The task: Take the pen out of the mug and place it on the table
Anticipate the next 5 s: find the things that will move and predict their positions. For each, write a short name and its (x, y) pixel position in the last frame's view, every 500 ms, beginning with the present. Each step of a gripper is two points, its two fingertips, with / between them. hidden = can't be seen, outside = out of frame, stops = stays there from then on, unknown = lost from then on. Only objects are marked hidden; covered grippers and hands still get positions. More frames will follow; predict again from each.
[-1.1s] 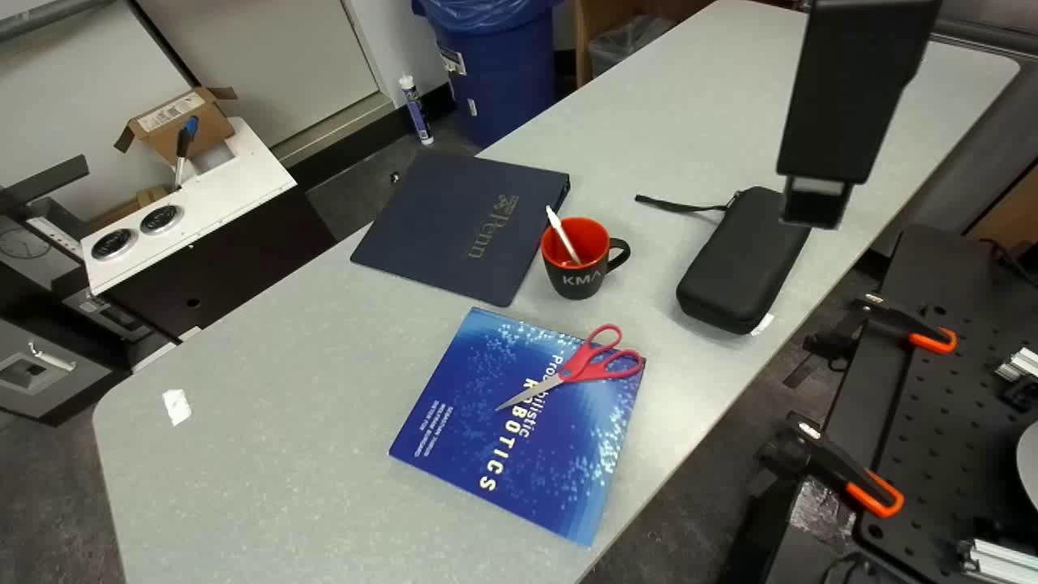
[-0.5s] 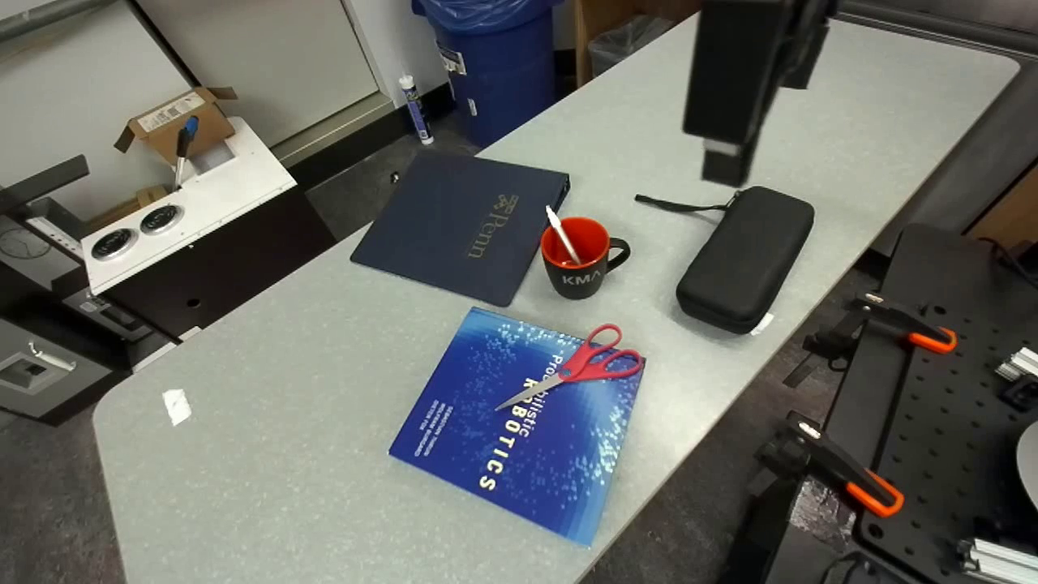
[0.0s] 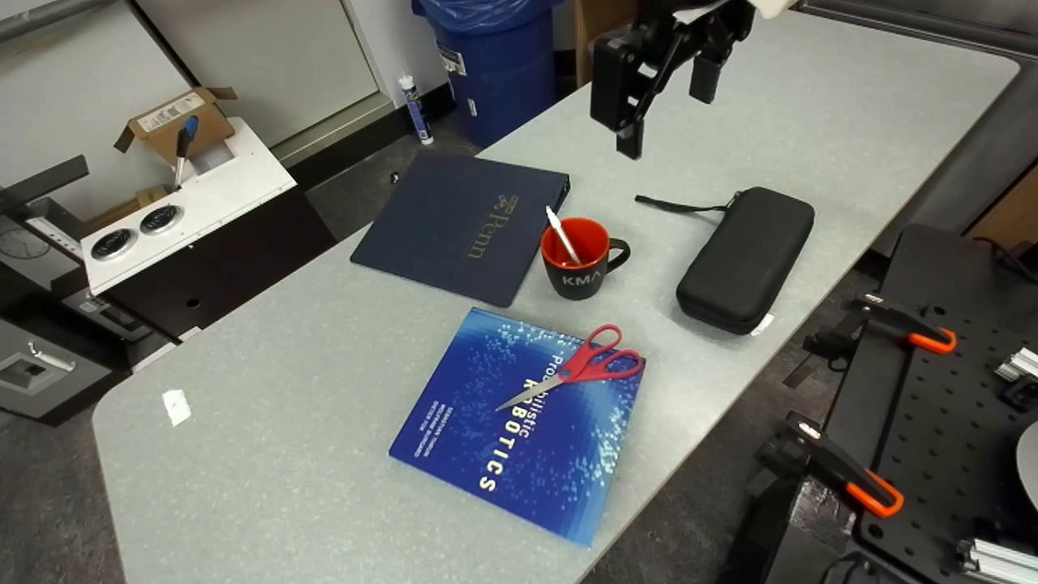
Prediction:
white and silver pen: (566, 240) (566, 240) (566, 240) (566, 240) (566, 240) (566, 240) (566, 234) (574, 203) (624, 153) (659, 147) (644, 183)
gripper: (698, 94)/(631, 146) (686, 101)/(619, 151) (626, 138)/(566, 172) (587, 172)/(532, 203) (583, 180)/(530, 212) (579, 201)/(536, 230) (565, 208)/(552, 216) (558, 175)/(551, 179) (625, 83)/(617, 86) (666, 112)/(659, 115) (639, 149)/(633, 151)

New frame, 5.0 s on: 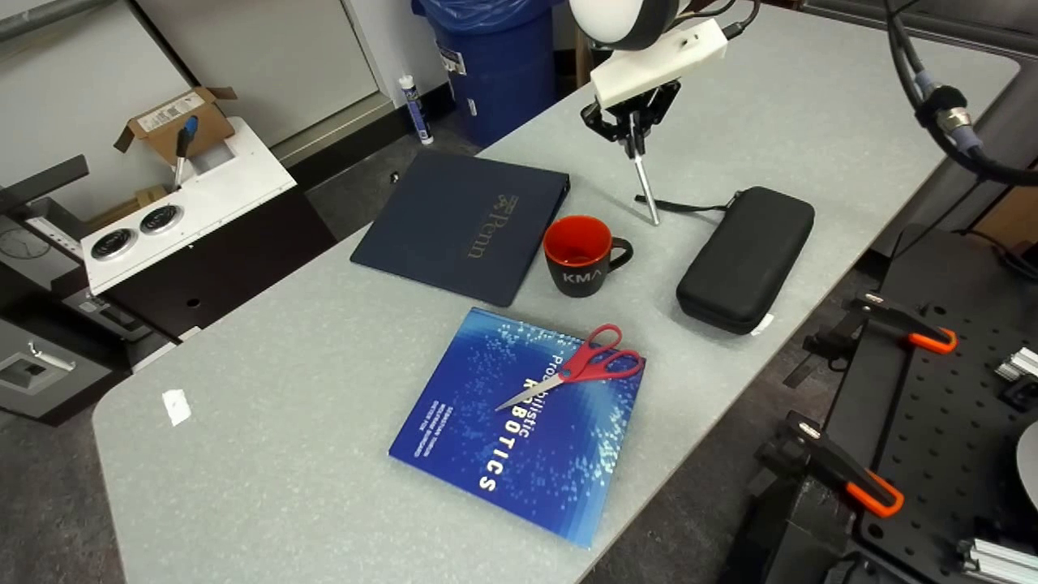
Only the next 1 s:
white and silver pen: (644, 183) (623, 201) (620, 203)
gripper: (639, 149)/(633, 151) (625, 147)/(600, 156) (629, 131)/(577, 150)

